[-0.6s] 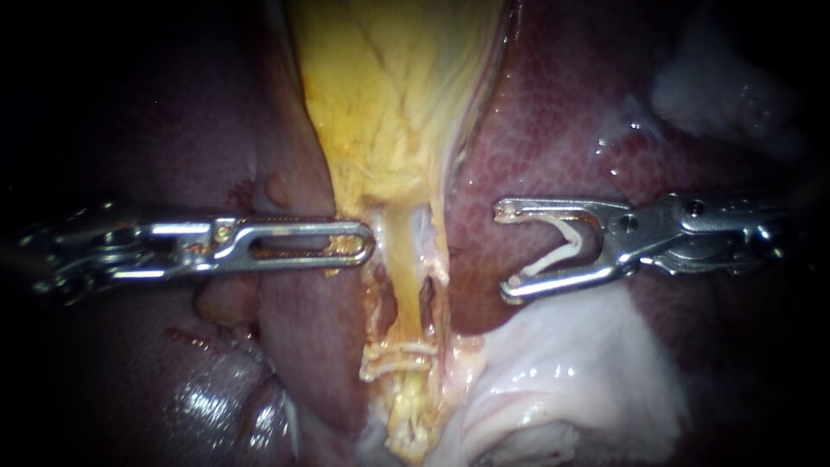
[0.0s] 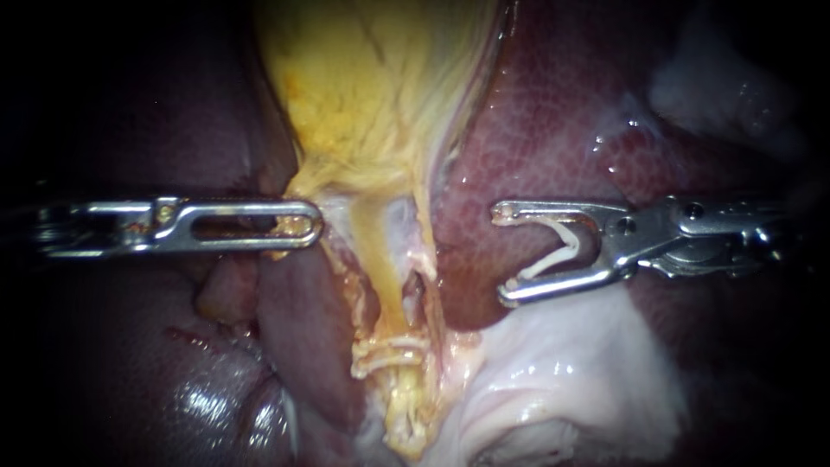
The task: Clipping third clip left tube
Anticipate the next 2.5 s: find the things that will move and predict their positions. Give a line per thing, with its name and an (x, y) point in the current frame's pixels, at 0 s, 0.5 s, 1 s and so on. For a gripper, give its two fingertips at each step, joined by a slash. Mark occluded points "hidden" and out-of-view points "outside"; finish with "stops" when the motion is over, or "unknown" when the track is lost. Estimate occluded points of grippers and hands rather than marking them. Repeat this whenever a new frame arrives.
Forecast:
white surgical clip: (541, 249) (464, 313) (427, 324) (398, 325) (380, 325) (373, 302)
left gripper: (323, 224)/(314, 232) (307, 218)/(298, 227) stops
right gripper: (494, 211)/(502, 297) (423, 278)/(428, 358) (395, 293)/(391, 363) (366, 295)/(362, 366) (335, 300)/(342, 365) (327, 280)/(338, 335)

